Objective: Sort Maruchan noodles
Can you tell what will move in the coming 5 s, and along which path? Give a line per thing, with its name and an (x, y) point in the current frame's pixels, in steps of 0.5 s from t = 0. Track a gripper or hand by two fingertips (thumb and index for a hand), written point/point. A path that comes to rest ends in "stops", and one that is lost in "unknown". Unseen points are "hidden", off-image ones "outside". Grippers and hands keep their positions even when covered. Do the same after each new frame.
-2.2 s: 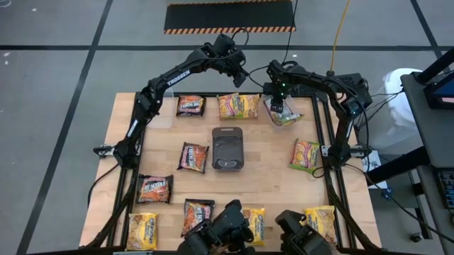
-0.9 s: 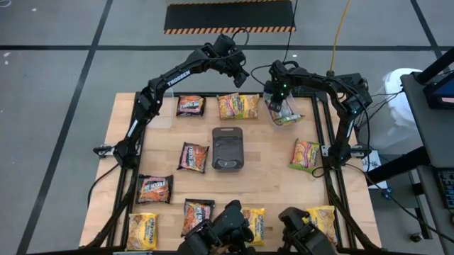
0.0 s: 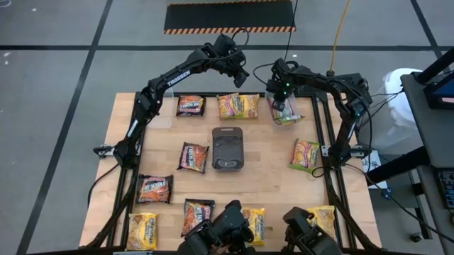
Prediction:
green and pink noodle packet: (280, 108) (280, 102) (280, 99) (283, 101) (282, 101) (282, 99) (282, 98) (282, 98) (282, 98) (282, 101) (281, 106)
hand on the left: (228, 247)/(221, 247) (228, 247)/(221, 247) (229, 247)/(222, 247) (231, 248)/(224, 247) outside outside outside (257, 244)/(262, 235) stops
robot's left gripper: (249, 75)/(249, 76) (249, 75)/(249, 76) (249, 76)/(249, 76) (250, 76)/(250, 76) (258, 75)/(258, 76) (266, 82)/(267, 86) (272, 77)/(273, 81) (277, 83)/(278, 87) (277, 82)/(278, 85) (279, 82)/(279, 85) (276, 85)/(277, 88)
robot's right gripper: (275, 100)/(275, 100) (277, 95)/(277, 95) (280, 90)/(280, 90) (284, 94)/(284, 94) (283, 94)/(283, 94) (284, 92)/(284, 92) stops

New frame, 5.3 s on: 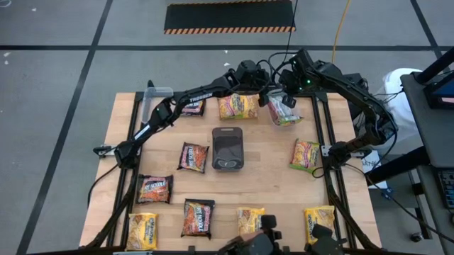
green and pink noodle packet: (281, 108) (280, 109) (280, 110) (280, 110) (280, 110) (280, 110) (281, 109) (282, 106) (285, 102) (286, 100) (287, 98)
robot's left gripper: (276, 84)/(277, 88) (266, 76)/(267, 79) (255, 70)/(256, 73) (251, 70)/(253, 73) (251, 70)/(253, 73) (251, 70)/(253, 73) (251, 70)/(253, 73) (252, 71)/(253, 74) (253, 70)/(255, 73) (268, 77)/(268, 81) (277, 88)/(277, 91)
robot's right gripper: (282, 91)/(282, 91) (280, 93)/(280, 92) (272, 103)/(272, 100) (275, 100)/(275, 97) (276, 101)/(276, 99) (275, 102)/(275, 100) (277, 103)/(277, 103) (279, 100)/(279, 99) (285, 95)/(285, 95) stops

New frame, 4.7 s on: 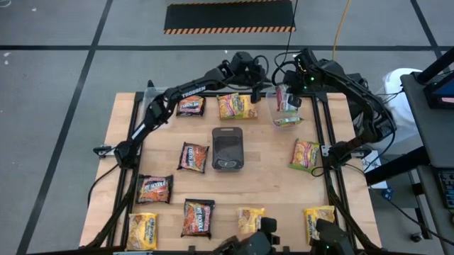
green and pink noodle packet: (287, 98) (287, 98) (287, 98) (287, 98) (287, 98) (287, 98) (287, 98) (288, 98) (287, 98) (285, 96) (275, 98)
robot's right gripper: (286, 92)/(286, 92) (286, 92)/(286, 92) (286, 92)/(286, 92) (286, 92)/(286, 92) (286, 92)/(286, 92) (286, 91)/(286, 91) (286, 91)/(286, 91) (286, 89)/(286, 89) (288, 87)/(288, 87) (288, 83)/(288, 83) (289, 75)/(289, 75)

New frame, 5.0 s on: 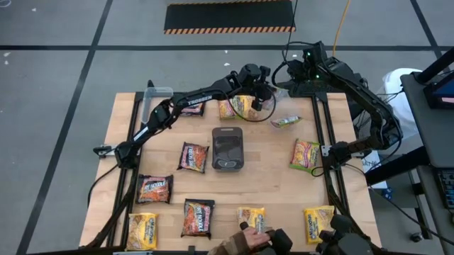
green and pink noodle packet: (275, 98) (277, 103) (279, 107) (281, 107) (282, 106) (284, 108) (283, 108) stops
hand on the left: (265, 244)/(270, 236) (268, 247)/(274, 239) (270, 250)/(277, 243) (271, 249)/(278, 242) (271, 249)/(278, 242) (272, 253)/(279, 247) (272, 251)/(279, 245) (272, 250)/(279, 244) (272, 247)/(279, 240) stops
robot's left gripper: (276, 90)/(276, 90) (281, 100)/(281, 100) (284, 101)/(284, 101) (282, 92)/(282, 92) (284, 101)/(284, 101) (284, 103)/(284, 103) (284, 107)/(284, 107) (285, 100)/(285, 100) (286, 97)/(286, 97) stops
robot's right gripper: (289, 75)/(289, 75) (291, 73)/(291, 73) (292, 72)/(292, 72) (292, 72)/(292, 72) (292, 72)/(292, 72) (292, 72)/(292, 72) (292, 72)/(292, 72) (292, 72)/(292, 72) (291, 70)/(291, 70) (293, 78)/(293, 78) (298, 92)/(299, 91)

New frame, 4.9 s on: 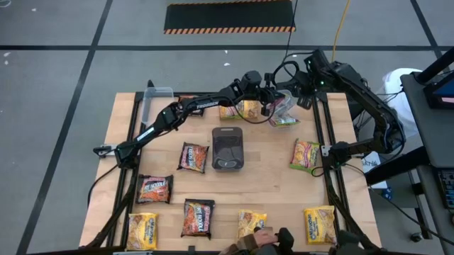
robot's right gripper: (299, 92)/(300, 91) (296, 100)/(296, 97) (295, 99)/(296, 96) (296, 95)/(297, 93) (297, 98)/(297, 97) (295, 100)/(295, 99) (293, 97)/(293, 96) (292, 98)/(292, 97) (292, 97)/(292, 97) (295, 96)/(295, 96) (297, 97)/(297, 97)

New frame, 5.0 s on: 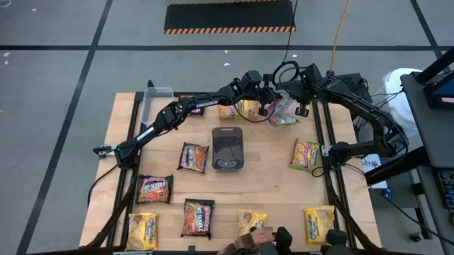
hand on the left: (268, 244)/(275, 237) (268, 244)/(275, 237) (268, 244)/(275, 237) (268, 244)/(275, 237) (268, 244)/(275, 237) (268, 245)/(275, 237) (267, 245)/(274, 238) (266, 247)/(274, 240) (266, 251)/(273, 245) (263, 254)/(271, 250) (261, 254)/(269, 249)
robot's left gripper: (283, 97)/(283, 97) (283, 97)/(283, 97) (283, 97)/(283, 97) (283, 97)/(283, 97) (283, 97)/(283, 97) (282, 98)/(282, 98) (281, 100)/(281, 100) (279, 103)/(279, 103) (280, 102)/(279, 102) (277, 109)/(277, 109) (276, 106)/(276, 106)
robot's right gripper: (297, 97)/(297, 97) (296, 97)/(296, 95) (292, 99)/(293, 96) (291, 98)/(292, 95) (291, 98)/(291, 98) (292, 97)/(292, 97) (294, 98)/(294, 98) (293, 105)/(293, 105) stops

